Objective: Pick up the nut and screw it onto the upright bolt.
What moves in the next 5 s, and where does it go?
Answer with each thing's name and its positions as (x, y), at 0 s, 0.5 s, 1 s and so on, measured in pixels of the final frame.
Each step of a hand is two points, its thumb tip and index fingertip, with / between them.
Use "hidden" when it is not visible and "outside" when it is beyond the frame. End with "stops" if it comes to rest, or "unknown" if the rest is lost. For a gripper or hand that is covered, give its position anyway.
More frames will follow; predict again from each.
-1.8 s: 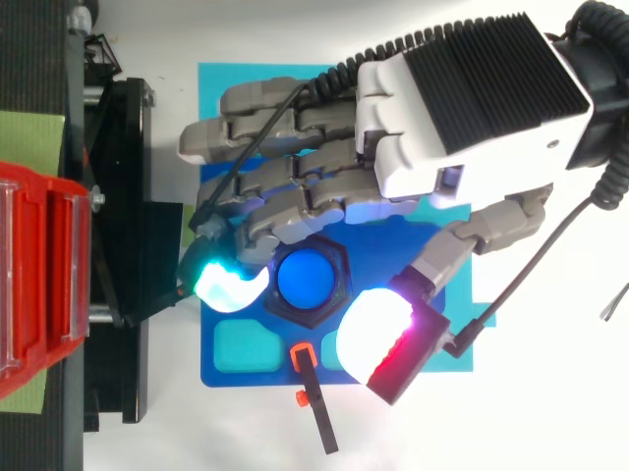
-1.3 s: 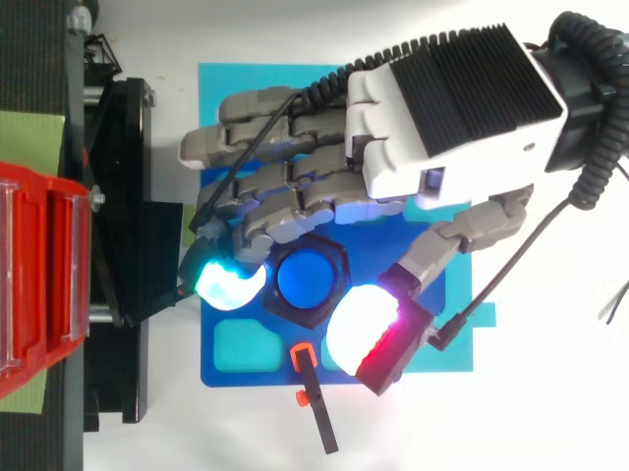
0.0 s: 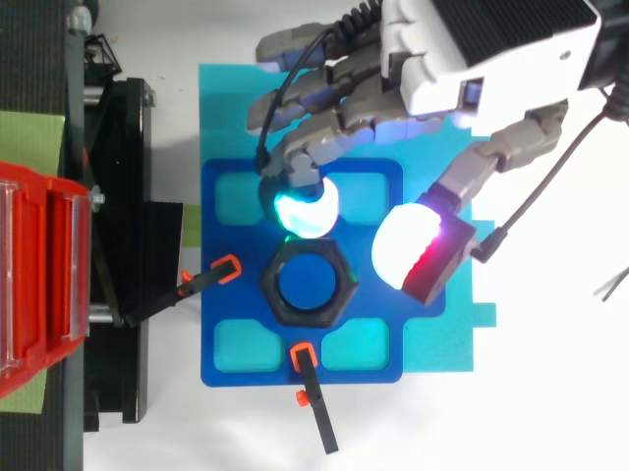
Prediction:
five-fingered robot hand with glowing fingertips: (395, 255)/(308, 219) (424, 200)/(367, 170) (416, 247)/(299, 210) (401, 287)/(253, 246) (383, 318)/(239, 276) (370, 333)/(230, 293) (370, 313)/(242, 277) (392, 270)/(280, 239) (415, 228)/(318, 202) (440, 198)/(336, 163) (419, 269)/(228, 220)

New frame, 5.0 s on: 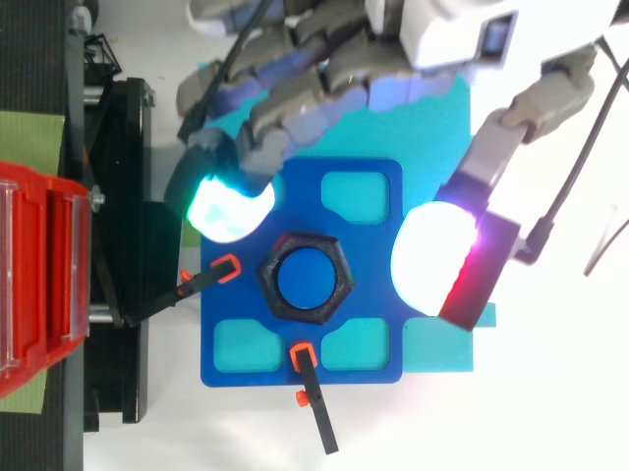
five-fingered robot hand with glowing fingertips: (419, 269)/(228, 220) (385, 324)/(218, 275) (370, 336)/(217, 290) (371, 341)/(222, 295) (386, 302)/(253, 256) (417, 234)/(316, 189) (431, 206)/(308, 174) (411, 245)/(255, 212) (406, 255)/(252, 220) (404, 258)/(260, 223) (403, 261)/(268, 227)

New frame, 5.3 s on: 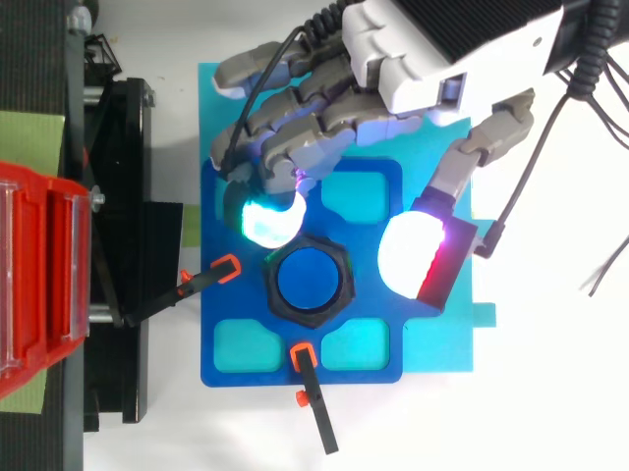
five-fingered robot hand with glowing fingertips: (402, 263)/(273, 229) (425, 236)/(300, 202) (441, 217)/(309, 186) (421, 237)/(254, 211) (380, 280)/(226, 246) (371, 294)/(230, 261) (373, 292)/(238, 257) (378, 286)/(247, 249) (388, 270)/(258, 233) (406, 238)/(272, 204) (418, 223)/(277, 192)

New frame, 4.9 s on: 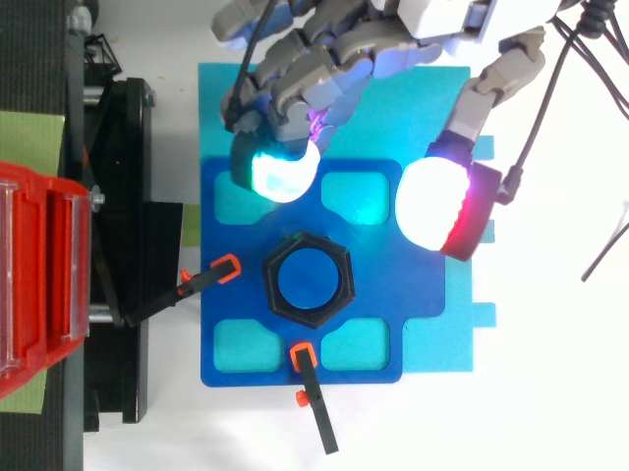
five-fingered robot hand with glowing fingertips: (421, 213)/(284, 182) (410, 262)/(247, 234) (390, 328)/(205, 294) (390, 341)/(194, 318) (397, 338)/(203, 314) (404, 334)/(212, 310) (401, 328)/(218, 302) (356, 276)/(192, 233) (371, 270)/(194, 235) (397, 313)/(200, 281) (406, 304)/(221, 272)

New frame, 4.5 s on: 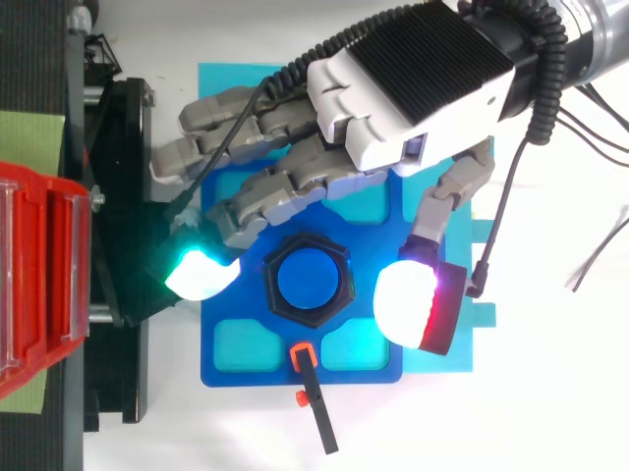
five-fingered robot hand with glowing fingertips: (397, 313)/(200, 281) (406, 304)/(221, 272) (415, 296)/(241, 264) (422, 282)/(259, 247) (435, 268)/(275, 232) (457, 258)/(335, 216) (471, 282)/(295, 253) (461, 315)/(237, 300) (431, 327)/(214, 320) (422, 310)/(223, 305) (417, 297)/(232, 292)

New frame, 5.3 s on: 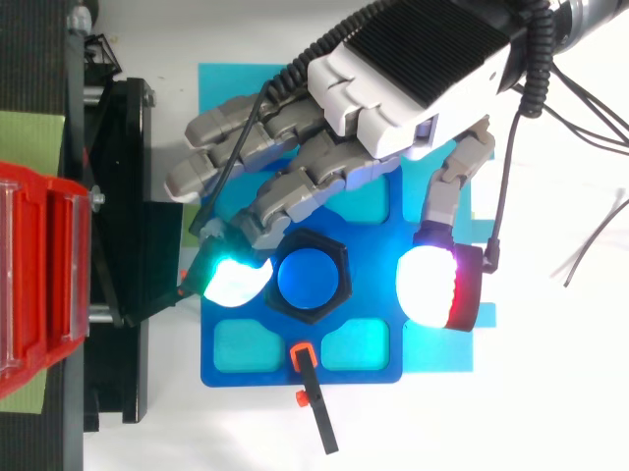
five-fingered robot hand with glowing fingertips: (419, 293)/(237, 287) (427, 282)/(248, 272) (433, 262)/(259, 249) (443, 242)/(282, 224) (459, 225)/(302, 206) (479, 210)/(314, 193) (490, 210)/(308, 201) (496, 220)/(289, 222) (451, 271)/(255, 264) (429, 289)/(229, 275) (390, 304)/(200, 275)

